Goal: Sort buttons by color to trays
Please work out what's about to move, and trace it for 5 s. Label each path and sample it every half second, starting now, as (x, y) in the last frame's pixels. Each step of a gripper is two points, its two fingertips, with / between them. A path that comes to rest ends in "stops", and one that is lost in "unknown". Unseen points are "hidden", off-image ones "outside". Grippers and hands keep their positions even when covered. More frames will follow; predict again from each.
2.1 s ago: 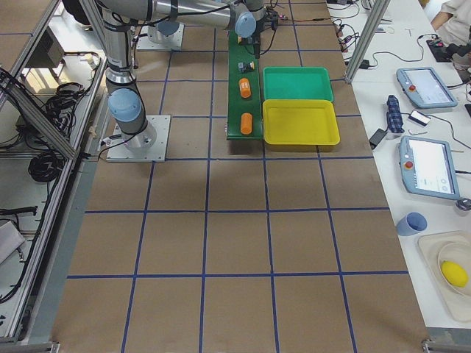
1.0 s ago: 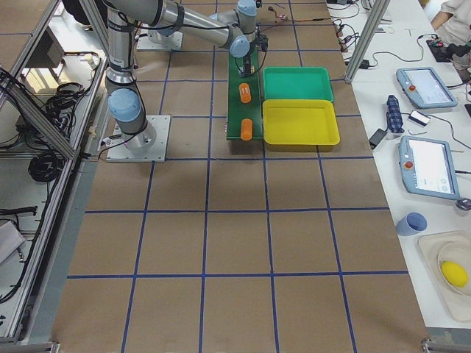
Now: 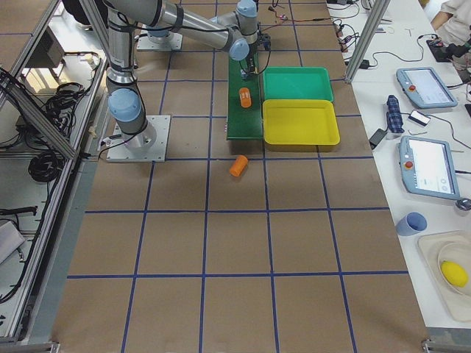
orange cylinder with white print: (245, 97) (245, 100) (245, 102) (245, 105) (245, 108) (246, 110) (246, 113) (246, 116) (246, 119) (246, 121) (246, 124)
yellow push button: (247, 73) (260, 75) (272, 79) (282, 96) (283, 103) (285, 109) (286, 115) stops
yellow push button: hidden hidden (245, 52) hidden hidden hidden hidden hidden (246, 64) (246, 66) (246, 68)
robot's left gripper: (250, 19)/(251, 22) (249, 23)/(249, 26) (249, 19)/(250, 25) (255, 5)/(256, 13) (258, 2)/(258, 10) (257, 13)/(257, 20) (256, 20)/(256, 26) (255, 23)/(255, 25) (253, 13)/(253, 15) (251, 11)/(252, 14) (247, 20)/(248, 23)
robot's right gripper: (250, 71)/(251, 75) (263, 66)/(265, 70) (274, 78)/(277, 83) (283, 94)/(286, 98) (290, 103)/(293, 107) (289, 103)/(296, 112) (287, 96)/(295, 109) (281, 85)/(288, 98) (278, 77)/(284, 90) (273, 72)/(277, 85) (266, 72)/(269, 85)

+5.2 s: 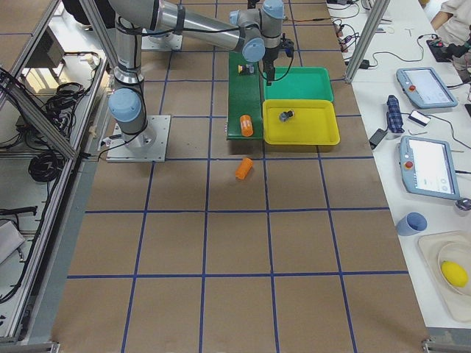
orange cylinder with white print: (246, 126) (246, 132) (246, 139) (250, 146) (255, 155) (259, 161) stops
yellow push button: (246, 69) (246, 71) (246, 73) (246, 76) (246, 78) (247, 80) (247, 83) (247, 85) (253, 87) (263, 89) (274, 92)
robot's left gripper: (248, 22)/(249, 25) (248, 22)/(249, 27) (248, 6)/(249, 14) outside outside outside outside stops
robot's right gripper: (266, 72)/(269, 85) (268, 73)/(271, 86) (267, 73)/(271, 86) (267, 73)/(270, 85) (262, 76)/(264, 89) (256, 70)/(258, 83) (248, 76)/(249, 89) (247, 79)/(248, 90) (249, 84)/(250, 88) (256, 86)/(257, 90) (276, 87)/(278, 91)

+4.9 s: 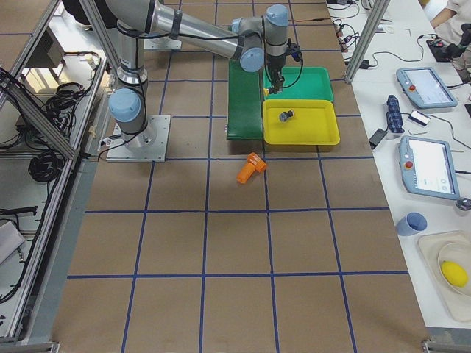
yellow push button: (272, 90) (286, 105) (290, 112) (293, 119) (296, 125) stops
green push button: hidden hidden hidden hidden hidden hidden (248, 54) hidden hidden hidden (249, 64)
robot's right gripper: (273, 86)/(276, 90) (288, 100)/(291, 105) (296, 111)/(300, 116) (294, 105)/(303, 116) (283, 79)/(290, 92) (269, 58)/(272, 71) (256, 62)/(259, 75) (250, 69)/(252, 81) (248, 74)/(250, 84) (248, 78)/(250, 85) (253, 77)/(254, 82)

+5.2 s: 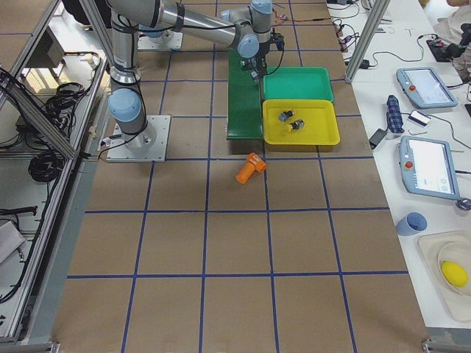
green push button: (258, 74) (273, 78) (287, 83) (290, 85) stops
green push button: (249, 64) (249, 66) (249, 68) (249, 70) (249, 72) (249, 74) (249, 77) (249, 78) (249, 80) (255, 74) (266, 72)
robot's right gripper: (260, 72)/(261, 77) (280, 69)/(282, 74) (290, 75)/(293, 80) (288, 71)/(293, 83) (274, 63)/(278, 75) (255, 65)/(258, 78) (250, 66)/(252, 78) (250, 70)/(253, 81) (254, 76)/(256, 81) (260, 72)/(261, 76) (275, 66)/(277, 71)

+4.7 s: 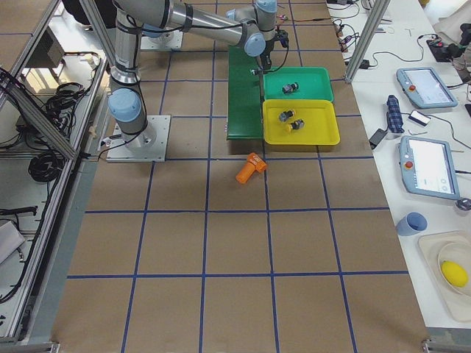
green push button: (258, 71) (269, 72) (280, 73) (282, 77) (281, 82) stops
robot's right gripper: (265, 69)/(266, 73) (280, 66)/(281, 70) (287, 69)/(289, 73) (284, 76)/(286, 80) (285, 67)/(289, 78) (285, 55)/(290, 67) (281, 47)/(287, 59) (278, 41)/(284, 53) (275, 39)/(280, 50) (268, 41)/(273, 53) (265, 37)/(269, 49)

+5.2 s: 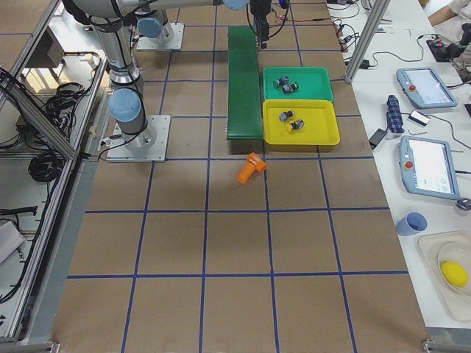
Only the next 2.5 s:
robot's right gripper: (260, 36)/(264, 48) (247, 33)/(251, 46) (243, 33)/(246, 47) stops

